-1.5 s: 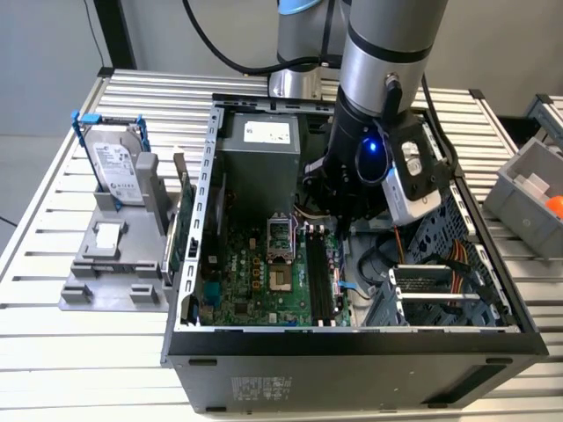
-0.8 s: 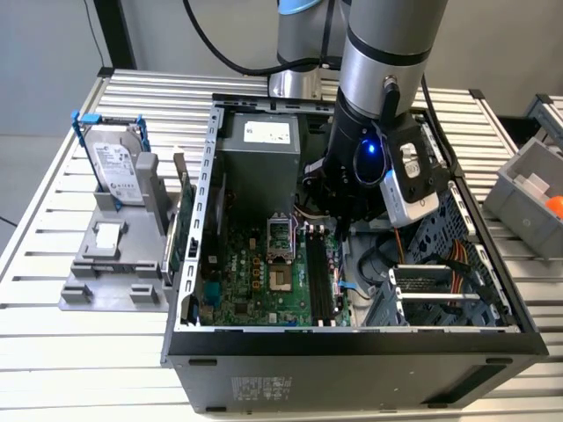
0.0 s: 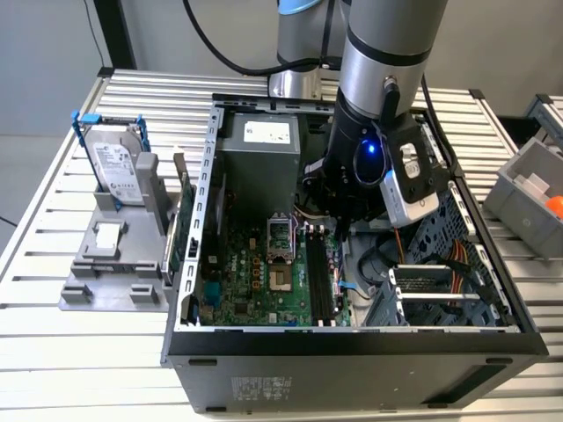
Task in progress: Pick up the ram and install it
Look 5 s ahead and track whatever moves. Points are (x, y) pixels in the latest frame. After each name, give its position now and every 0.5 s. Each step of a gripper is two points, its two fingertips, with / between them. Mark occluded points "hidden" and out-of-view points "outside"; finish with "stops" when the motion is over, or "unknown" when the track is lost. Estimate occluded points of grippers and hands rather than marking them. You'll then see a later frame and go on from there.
gripper: (299, 192)/(299, 192) (298, 194)/(298, 194) (297, 198)/(297, 198) (296, 200)/(296, 200) (294, 202)/(294, 202) (293, 202)/(293, 202) (294, 201)/(294, 201) (294, 201)/(294, 201) (295, 201)/(295, 201) stops

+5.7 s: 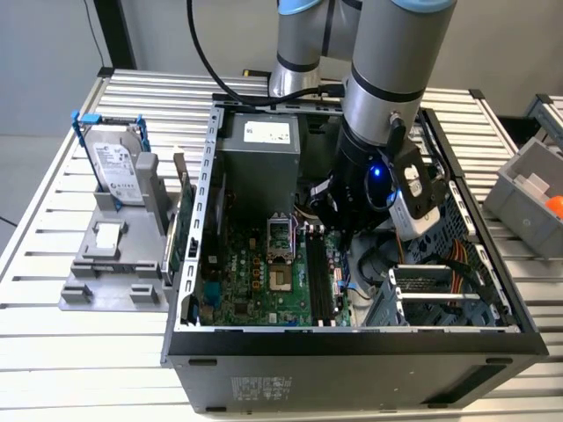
RAM stick: (344, 255) (344, 256) (342, 260) (340, 263) (338, 266) (337, 268) (336, 271) (335, 273) stops
gripper: (299, 199)/(299, 199) (299, 200)/(299, 200) (297, 203)/(297, 203) (296, 207)/(296, 207) (294, 210)/(294, 210) (293, 213)/(293, 213) (293, 217)/(293, 217) (292, 219)/(292, 219) (292, 221)/(292, 221) stops

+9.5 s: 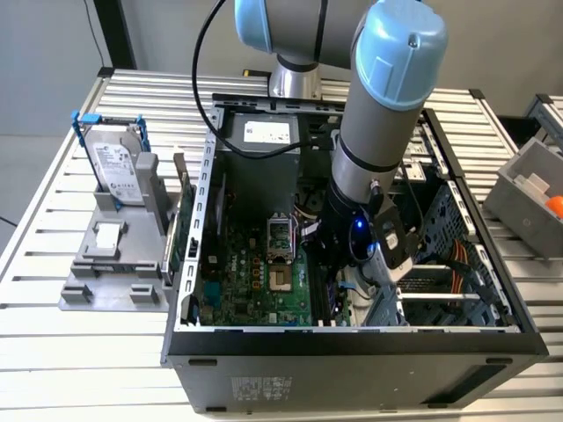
gripper: (288, 227)/(288, 227) (288, 228)/(288, 228) (298, 222)/(279, 230) (310, 216)/(268, 232) (312, 211)/(269, 227) (314, 204)/(270, 220) (314, 203)/(270, 219) (314, 203)/(270, 219) (314, 203)/(270, 218) (303, 208)/(280, 217) (291, 215)/(291, 215)

